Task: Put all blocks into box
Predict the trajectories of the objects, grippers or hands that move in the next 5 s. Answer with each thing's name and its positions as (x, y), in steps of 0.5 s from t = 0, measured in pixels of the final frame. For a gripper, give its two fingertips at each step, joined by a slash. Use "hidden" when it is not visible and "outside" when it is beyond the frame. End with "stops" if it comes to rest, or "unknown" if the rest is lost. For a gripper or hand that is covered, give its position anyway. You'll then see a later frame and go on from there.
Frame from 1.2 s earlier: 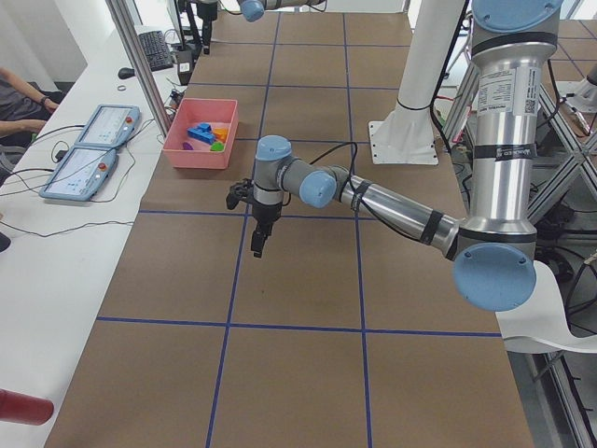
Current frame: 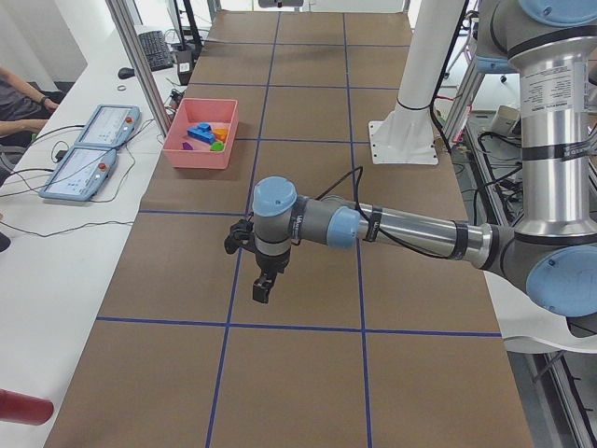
robot's left gripper: (264, 299)/(279, 272) (265, 319)/(279, 289) (274, 328)/(285, 297) (275, 327)/(285, 296) (270, 323)/(279, 291) (247, 309)/(257, 278) (246, 306)/(253, 274) (248, 310)/(254, 276) (249, 317)/(256, 283) (249, 322)/(255, 289) (249, 322)/(255, 289)
robot's right gripper: (281, 9)/(277, 3) (294, 7)/(291, 2) (298, 4)/outside stops

